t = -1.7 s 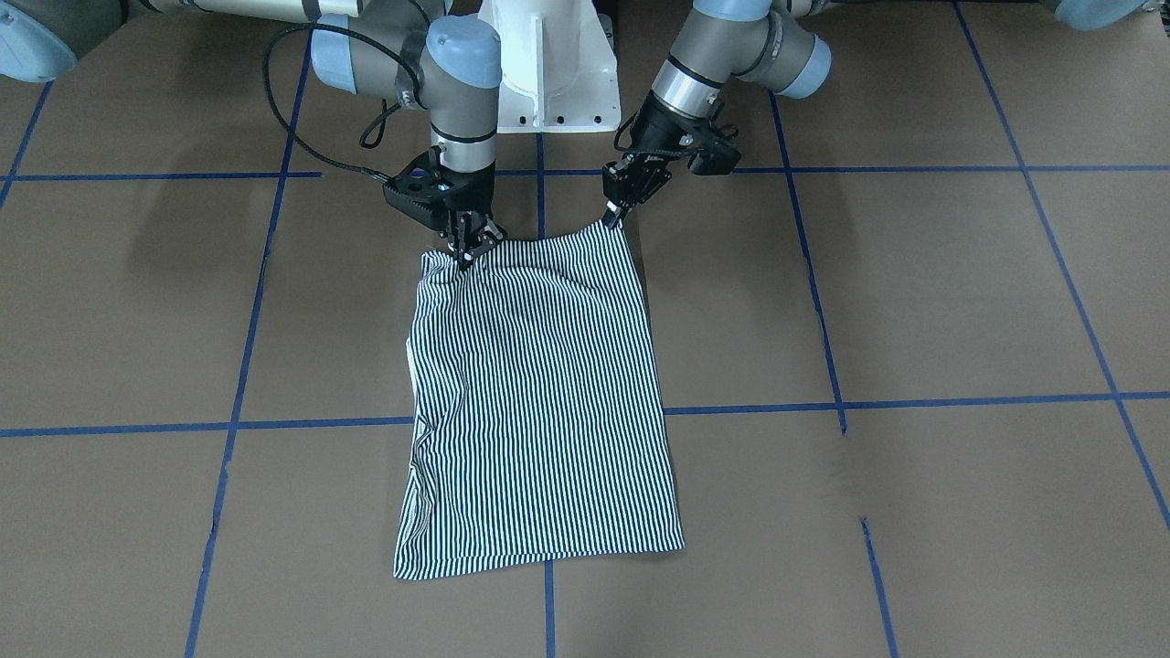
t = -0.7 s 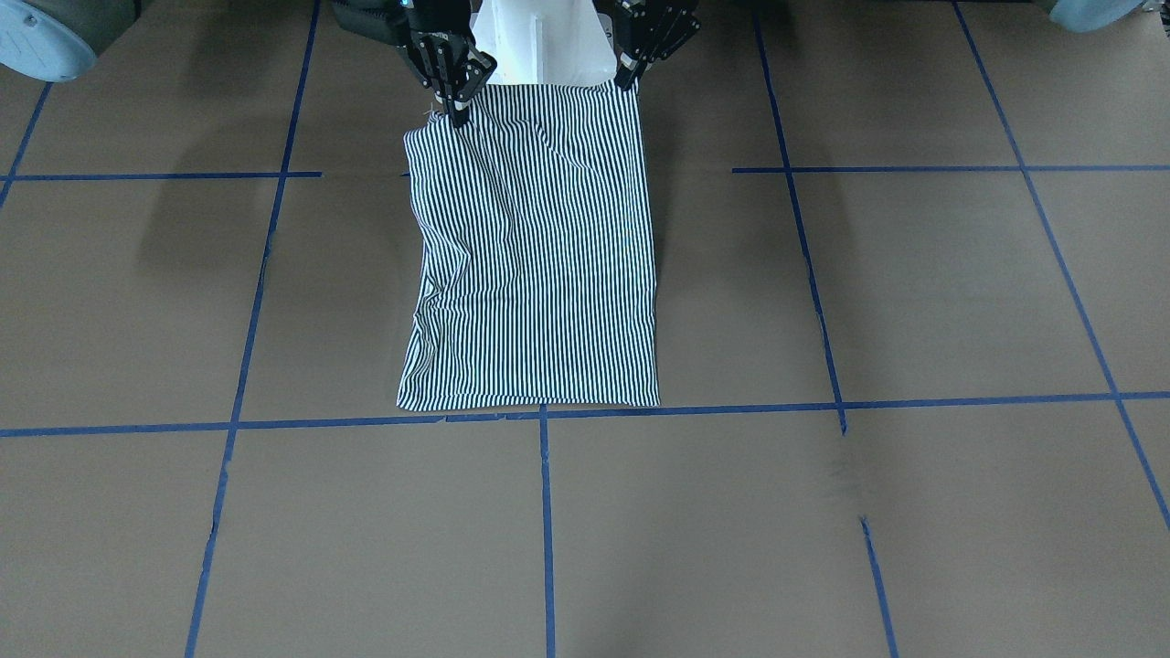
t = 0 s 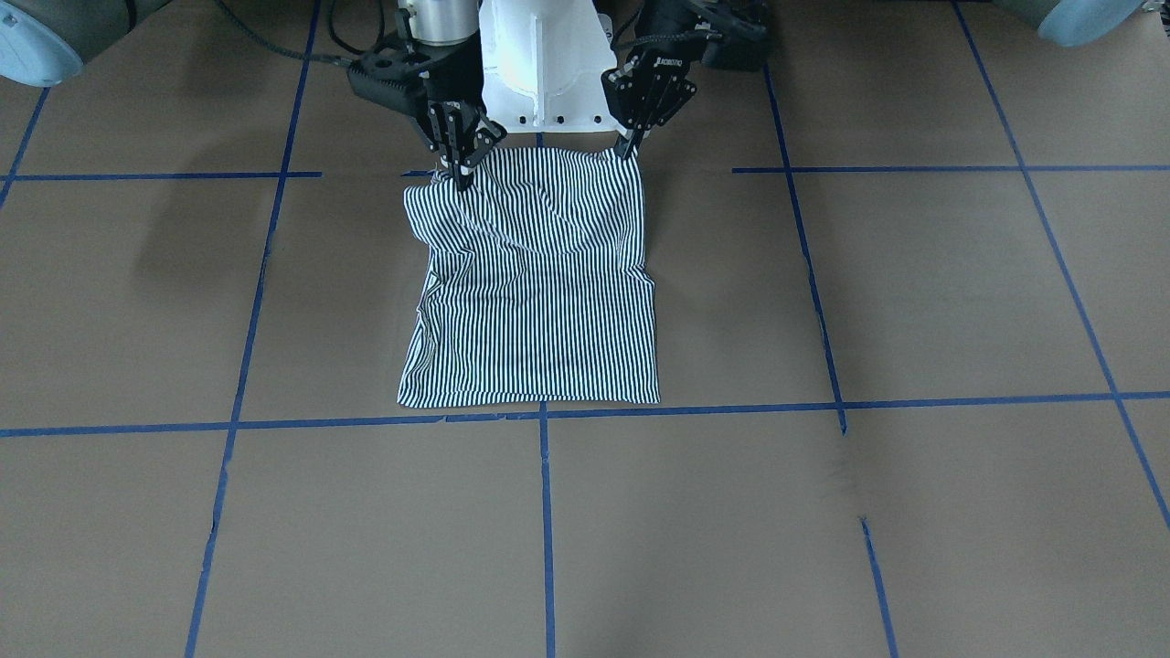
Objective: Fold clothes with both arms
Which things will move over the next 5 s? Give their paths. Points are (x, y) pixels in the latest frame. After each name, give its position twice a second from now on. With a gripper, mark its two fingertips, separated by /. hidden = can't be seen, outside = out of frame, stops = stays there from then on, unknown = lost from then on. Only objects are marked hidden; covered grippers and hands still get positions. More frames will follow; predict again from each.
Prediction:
striped shirt: (534, 278) (535, 299) (535, 321) (536, 331) stops
robot's left gripper: (632, 194)/(631, 194) (642, 288)/(640, 289) (651, 335)/(650, 335) (655, 343)/(651, 344) (710, 339)/(663, 340) (749, 340)/(685, 336) (748, 339)/(684, 335) (747, 339)/(683, 334) (743, 337)/(680, 332) (717, 336)/(654, 334) (686, 357)/(624, 362)
robot's right gripper: (466, 224)/(463, 223) (488, 313)/(486, 312) (479, 351)/(477, 350) (479, 354)/(475, 352) (517, 357)/(474, 337) (555, 318)/(490, 309) (549, 319)/(486, 315) (528, 360)/(464, 355) (499, 456)/(428, 451) (491, 456)/(412, 455) (460, 421)/(381, 425)

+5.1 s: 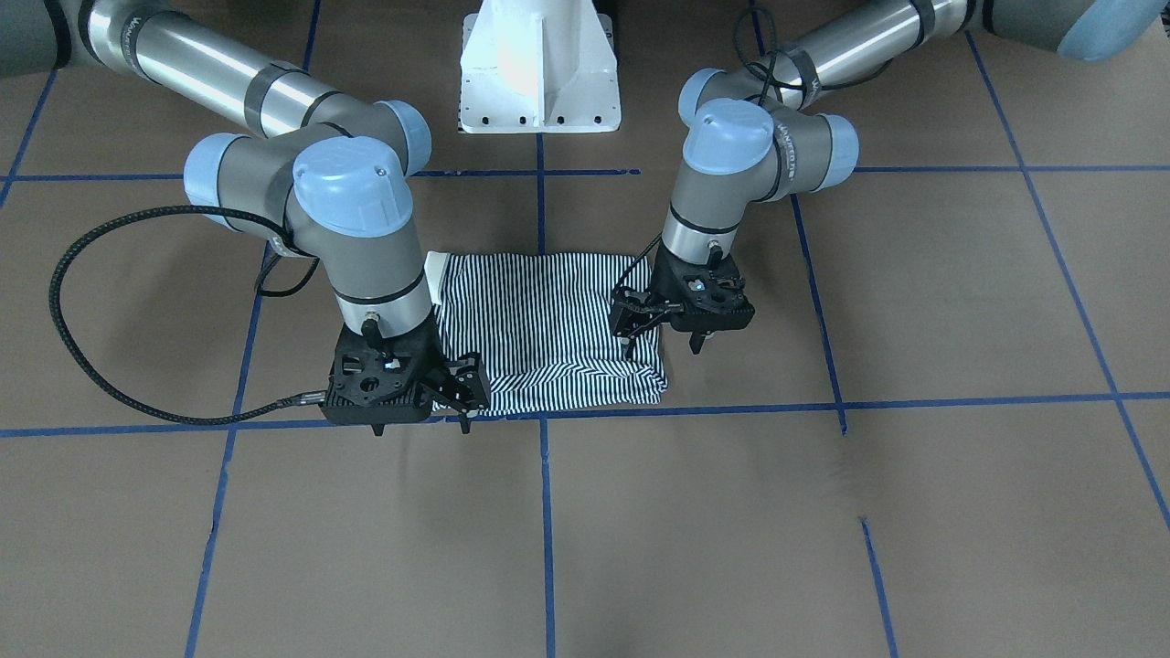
robot's left gripper: (684, 360)/(622, 365) (678, 359)/(617, 364) (668, 352)/(607, 355) (671, 353)/(610, 356) (729, 401)/(664, 405) (778, 422)/(709, 422) (851, 346)/(776, 333) (1078, 278)/(990, 262) outside/(1125, 255) outside outside
robot's right gripper: (458, 419)/(380, 423) (456, 418)/(377, 422) (454, 419)/(375, 422) (454, 419)/(376, 422) (452, 419)/(374, 422) (448, 415)/(369, 419) (348, 399)/(265, 411) (78, 366)/outside outside outside outside

